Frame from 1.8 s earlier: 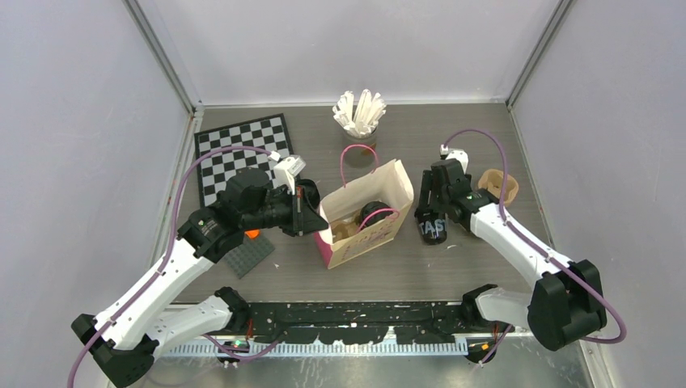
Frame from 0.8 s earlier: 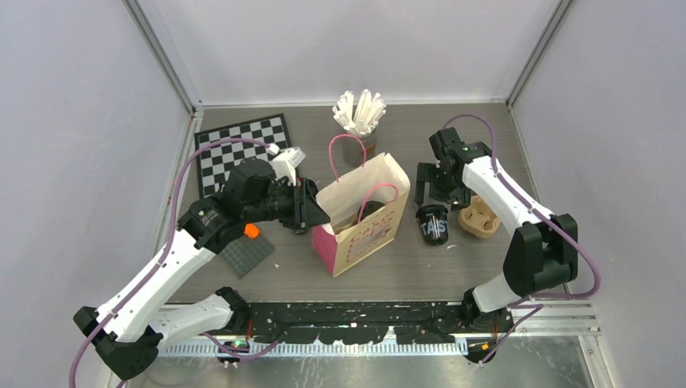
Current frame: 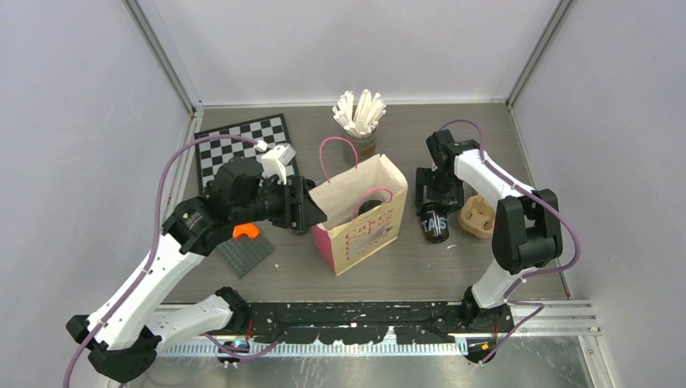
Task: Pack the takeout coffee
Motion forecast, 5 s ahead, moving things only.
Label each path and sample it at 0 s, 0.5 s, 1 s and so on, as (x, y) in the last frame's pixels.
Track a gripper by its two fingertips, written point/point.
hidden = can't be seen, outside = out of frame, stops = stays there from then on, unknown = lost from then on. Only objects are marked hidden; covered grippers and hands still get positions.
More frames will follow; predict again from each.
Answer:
black lidded coffee cup with white lettering: (434, 223) (432, 200) (427, 182) (419, 177) (419, 179) (421, 180) (421, 180) (421, 179) (429, 156) (433, 129) (420, 132)
robot's left gripper: (309, 213)/(326, 216) (296, 196)/(316, 201) (299, 195)/(319, 200) (301, 195)/(322, 200) (294, 197)/(315, 202) (282, 201)/(303, 206) (283, 201)/(305, 206) (283, 201)/(304, 206) (282, 200)/(303, 205) (289, 157)/(313, 161) (329, 139)/(349, 154)
robot's right gripper: (421, 211)/(447, 213) (424, 189)/(449, 191) (421, 179)/(443, 178) (414, 171)/(438, 167) (410, 143)/(437, 148) (414, 163)/(443, 167) (409, 173)/(436, 177) (412, 173)/(435, 175) (416, 157)/(437, 156) (433, 125)/(458, 117) (411, 151)/(432, 127)

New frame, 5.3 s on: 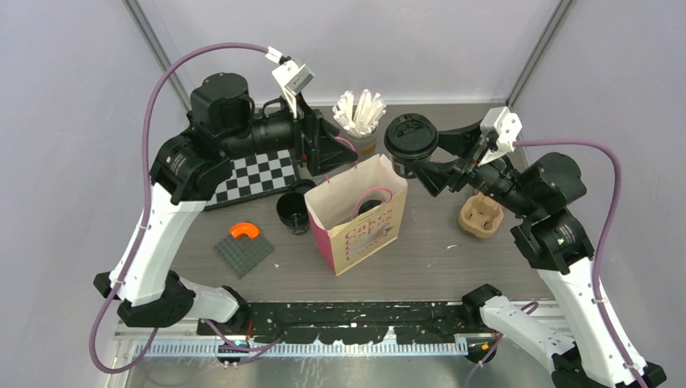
black lidded coffee cup with white lettering: (409, 145) (399, 152) (401, 155) (401, 158) (401, 160) (401, 161) (401, 163) (406, 164) (418, 160) (424, 158) (430, 157)
robot's left gripper: (340, 132)/(357, 153) (364, 127)/(377, 150) (378, 128)/(390, 154) (381, 130)/(395, 157) (387, 133)/(402, 159) (389, 136)/(402, 160) (389, 137)/(403, 163) (392, 140)/(404, 167) (396, 127)/(415, 138) (398, 131)/(417, 131) (412, 143)/(424, 140)
robot's right gripper: (404, 157)/(423, 132) (397, 165)/(413, 140) (397, 168)/(413, 143) (394, 171)/(409, 148) (394, 171)/(410, 149) (395, 173)/(410, 150) (395, 175)/(410, 152) (399, 177)/(415, 153) (411, 174)/(430, 149) (420, 172)/(441, 148) (422, 169)/(444, 147)

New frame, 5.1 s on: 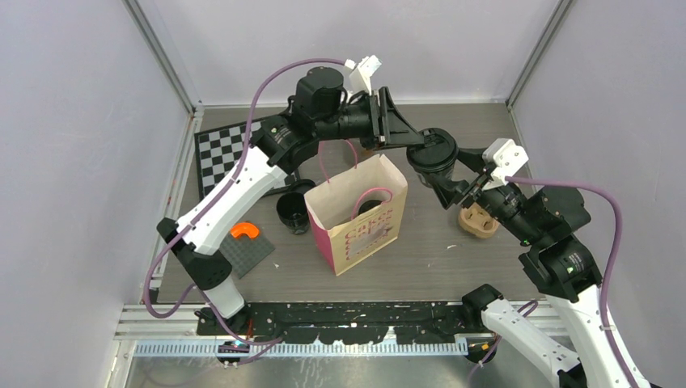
black lidded coffee cup with white lettering: (432, 156) (444, 166) (451, 178) (453, 201) (447, 204) (447, 199) (443, 190) (436, 188) (430, 187) stops
robot's left gripper: (417, 142)/(424, 140) (430, 150)/(433, 149) (442, 165)/(445, 164) (446, 187)/(449, 188) (437, 196)/(440, 197) (445, 179)/(448, 180) (437, 179)/(440, 180) (429, 173)/(432, 174) (424, 170)/(426, 171) (424, 170)/(427, 172) (416, 168)/(428, 170)
robot's right gripper: (423, 169)/(446, 147) (430, 192)/(461, 170) (465, 213)/(495, 211) (473, 202)/(504, 210) (474, 199)/(506, 207) (457, 200)/(489, 210) (456, 190)/(477, 199) (448, 173)/(467, 182) (437, 174)/(454, 179) (437, 176)/(446, 178) (434, 180)/(441, 183)

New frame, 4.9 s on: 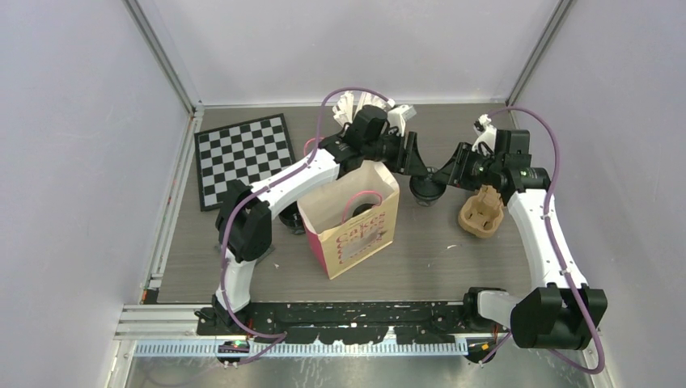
black lidded coffee cup with white lettering: (428, 188) (422, 190) (419, 188) (417, 187) (417, 187) (416, 187) (415, 187) (414, 186) (419, 176) (436, 152) (442, 156)
robot's left gripper: (418, 169)/(427, 172) (416, 152)/(433, 154) (389, 140)/(410, 142) (295, 172)/(328, 176) (268, 185)/(306, 189) (268, 189)/(305, 195) (271, 190)/(307, 196) (273, 195)/(309, 199) (273, 198)/(307, 200) (286, 203)/(312, 202) (307, 207)/(314, 207)
robot's right gripper: (435, 178)/(443, 180) (430, 182)/(437, 184) (427, 182)/(438, 185) (430, 172)/(454, 177) (409, 179)/(435, 170) (407, 185)/(432, 174) (407, 184)/(431, 171) (406, 187)/(428, 174) (408, 186)/(430, 176) (431, 139)/(460, 133) (442, 150)/(473, 144)

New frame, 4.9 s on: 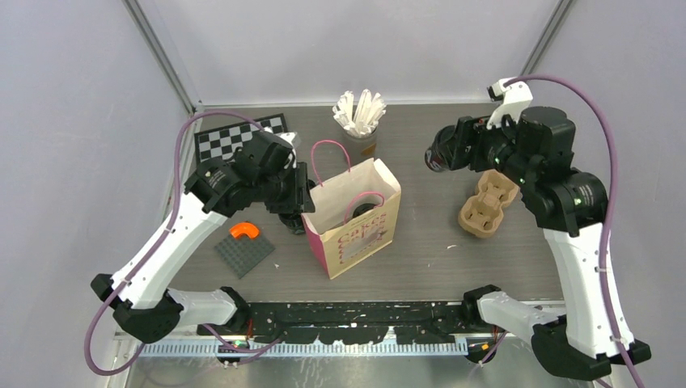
paper bag with pink handles: (350, 219) (362, 213) (369, 214) (372, 217) (372, 220) (376, 226) (379, 230) (379, 225) (379, 232) (381, 237) (381, 237)
black lidded coffee cup with white lettering: (445, 150) (434, 171) (415, 179) (401, 184) (394, 207) (380, 226) (371, 238) hidden hidden hidden hidden
black lidded coffee cup: (366, 218) (374, 215) (383, 215) (385, 217) (386, 219) hidden hidden hidden hidden hidden hidden
robot's left gripper: (300, 208)/(313, 208) (320, 202)/(324, 204) (336, 200)/(339, 203) (320, 195)/(337, 201) (307, 205)/(327, 206) (315, 213)/(333, 211) (331, 218)/(336, 218) (338, 207)/(339, 207) (325, 214)/(336, 221) (316, 234)/(330, 238) (319, 241)/(334, 246)
robot's right gripper: (443, 145)/(474, 139) (434, 169)/(460, 158) (416, 175)/(438, 158) (399, 189)/(417, 168) (391, 217)/(407, 191) (375, 243)/(389, 214) (365, 250)/(379, 219) (362, 233)/(375, 202) (363, 248)/(373, 217) (360, 261)/(367, 230) (355, 259)/(361, 228)

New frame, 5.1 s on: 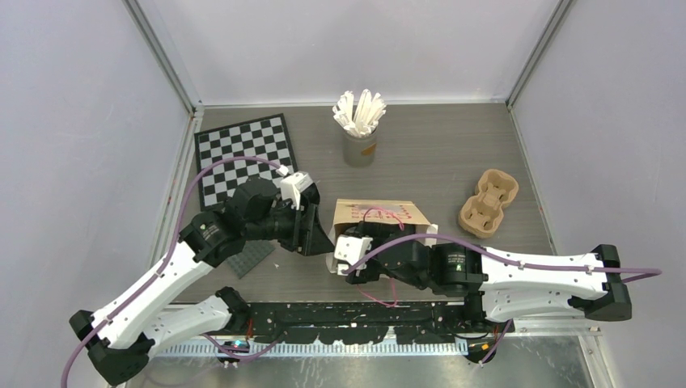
paper bag with pink handles: (381, 237) (378, 237) (376, 237) (374, 238) (373, 241) (371, 241) (370, 242) stops
black lidded coffee cup with white lettering: hidden hidden hidden (357, 241) (355, 240) (351, 239) (348, 239) (344, 239) stops
robot's left gripper: (317, 240)/(333, 246) (316, 241)/(331, 246) (322, 243)/(328, 246) (325, 244)/(326, 244) (324, 246)/(325, 246) (324, 250)/(324, 250) (322, 250)/(322, 250) stops
robot's right gripper: (353, 257)/(360, 226) (352, 258)/(358, 228) (353, 259)/(358, 230) (358, 261)/(358, 232) (359, 251)/(358, 223) (353, 253)/(349, 226) (351, 250)/(346, 223) (348, 249)/(342, 223) stops

